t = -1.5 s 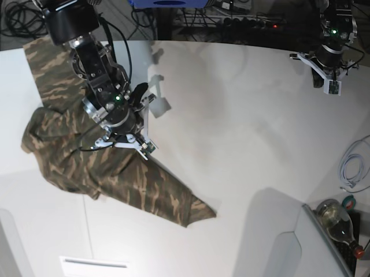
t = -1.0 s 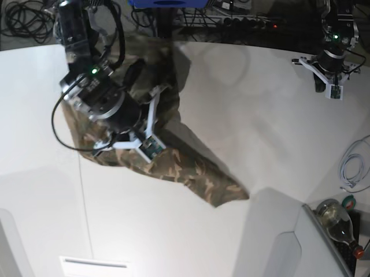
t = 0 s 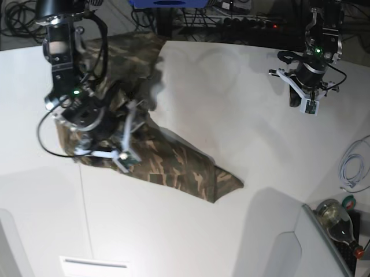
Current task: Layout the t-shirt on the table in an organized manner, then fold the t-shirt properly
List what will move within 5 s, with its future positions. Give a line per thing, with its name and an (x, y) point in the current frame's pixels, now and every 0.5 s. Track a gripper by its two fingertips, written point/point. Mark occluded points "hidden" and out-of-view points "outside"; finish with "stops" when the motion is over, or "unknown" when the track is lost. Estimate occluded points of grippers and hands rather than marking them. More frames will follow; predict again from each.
camouflage t-shirt: (134, 124) (143, 117) (152, 110) (159, 105) (154, 108) (152, 109) (148, 112) (144, 118) (139, 124) (138, 127) (138, 127)
robot's left gripper: (295, 105)/(295, 105) (324, 92)/(324, 92) (323, 87)/(323, 87) (325, 94)/(325, 94) (324, 94)/(324, 94) (248, 122)/(248, 122) (220, 149)/(220, 149) (234, 156)/(234, 156) (248, 122)/(245, 121) (253, 143)/(232, 135) (223, 162)/(203, 152)
robot's right gripper: (141, 144)/(122, 158) (183, 142)/(168, 158) (183, 151)/(182, 151) (201, 173)/(201, 174) (178, 174)/(169, 177) (155, 134)/(131, 147) (152, 81)/(128, 94) (118, 107)/(96, 115) (111, 117)/(86, 128) (113, 111)/(89, 121) (112, 109)/(89, 119)

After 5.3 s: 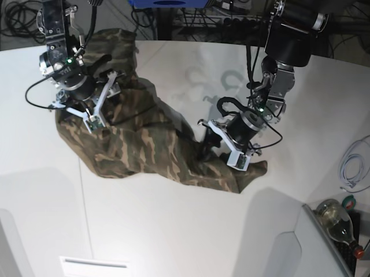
camouflage t-shirt: (138, 127) (136, 130) (143, 132) (146, 136) (147, 139) stops
robot's left gripper: (216, 167)/(201, 161) (228, 168)/(227, 168) (259, 164)/(258, 164) (235, 199)/(234, 198) (231, 201)/(230, 201) (218, 188)/(217, 188) (266, 189)/(234, 183) (251, 120)/(225, 121) (233, 129)/(208, 129) (209, 126)/(209, 126) (215, 122)/(214, 122)
robot's right gripper: (113, 109)/(90, 118) (113, 124)/(92, 131) (115, 124)/(94, 132) (110, 130)/(89, 138) (103, 141)/(81, 151) (104, 134)/(82, 143) (114, 133)/(90, 142) (118, 120)/(93, 129) (118, 115)/(93, 124) (65, 123)/(41, 121) (62, 107)/(42, 101)

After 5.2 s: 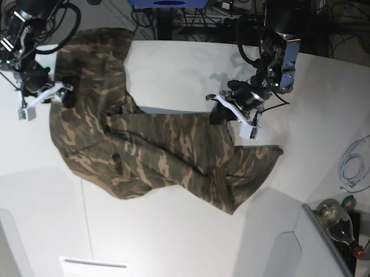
camouflage t-shirt: (147, 138) (146, 136) (132, 132) (123, 156) (114, 181) (116, 173) (119, 165) (121, 162) (122, 162) (123, 160) (123, 155)
robot's left gripper: (214, 122)/(214, 122) (219, 119)/(219, 119) (229, 158)/(229, 157) outside (244, 251)/(243, 251) (239, 127)/(238, 127) (242, 110)/(242, 110) (252, 111)/(252, 111) (252, 110)/(251, 110) (253, 112)/(252, 112) (256, 112)/(255, 112)
robot's right gripper: (69, 108)/(50, 103) (56, 103)/(56, 103) (55, 144)/(55, 144) outside outside (45, 123)/(45, 123) (20, 112)/(20, 112) (26, 114)/(25, 114) (23, 81)/(3, 81) (61, 83)/(59, 83) (94, 64)/(93, 64)

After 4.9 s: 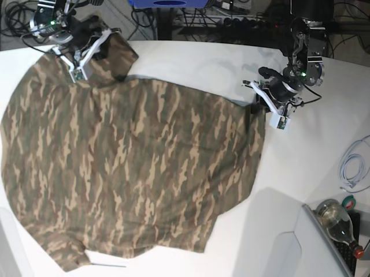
camouflage t-shirt: (123, 155) (123, 154) (123, 154) (123, 154) (123, 154) (123, 154) (123, 145) (122, 140) (118, 153) (117, 160) (117, 160)
robot's left gripper: (256, 111)/(255, 111) (256, 112)/(256, 112) (256, 111)/(255, 111) (256, 111)/(256, 111) (256, 111)/(255, 111) (256, 111)/(255, 111) (271, 103)/(271, 103) (266, 82)/(266, 82) (261, 124)/(261, 124) (246, 128)/(246, 128) (246, 130)/(246, 130)
robot's right gripper: (101, 60)/(99, 60) (31, 86)/(11, 81) (31, 70)/(14, 61) (42, 71)/(23, 65) (53, 71)/(33, 65) (57, 71)/(51, 70) (37, 73)/(36, 72) (27, 71)/(27, 71) (31, 104)/(30, 104) (36, 118)/(34, 118) (29, 97)/(6, 97)

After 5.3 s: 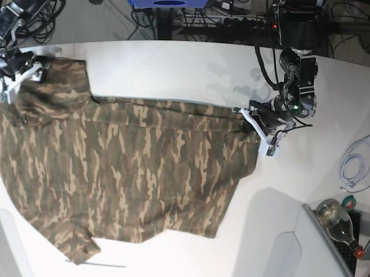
camouflage t-shirt: (117, 160) (118, 163) (120, 167) (120, 167) (120, 167) (120, 167) (120, 167) (120, 166) (121, 165) (124, 165) (131, 170)
robot's left gripper: (246, 131)/(246, 131) (246, 130)/(246, 130) (247, 141)/(247, 141) (247, 150)/(246, 150) (255, 157)/(238, 157) (281, 135)/(265, 136) (272, 121)/(258, 124) (256, 128)/(249, 130) (253, 126)/(252, 126) (262, 115)/(261, 115) (272, 135)/(271, 135)
robot's right gripper: (40, 83)/(20, 79) (28, 81)/(27, 81) (29, 144)/(28, 144) (45, 167)/(44, 167) (55, 174)/(33, 176) (11, 147)/outside (21, 105)/(4, 94) (20, 96)/(11, 82) (12, 118)/(10, 102) (16, 103)/(16, 103) (3, 123)/(3, 123)

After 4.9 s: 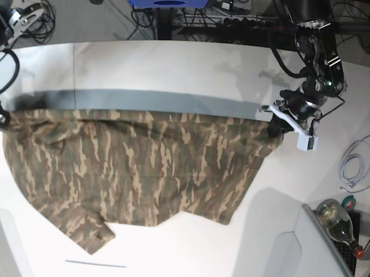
camouflage t-shirt: (131, 167) (129, 192) (116, 274) (124, 232) (130, 163) (137, 143) (142, 133) (145, 130) stops
robot's left gripper: (274, 134)/(273, 134) (263, 194)/(262, 194) outside (263, 204)/(262, 203) (258, 121)/(257, 121) (278, 91)/(277, 91) (280, 78)/(279, 78) (284, 77)/(283, 76) (296, 71)/(276, 69) (358, 96)/(339, 100) (266, 106)/(265, 106)
robot's right gripper: (3, 124)/(3, 124) (4, 184)/(3, 184) outside outside (19, 102)/(19, 102) (22, 84)/(22, 83) (27, 68)/(26, 68) (27, 68)/(27, 68) (23, 70)/(11, 64) outside (21, 163)/(8, 155)

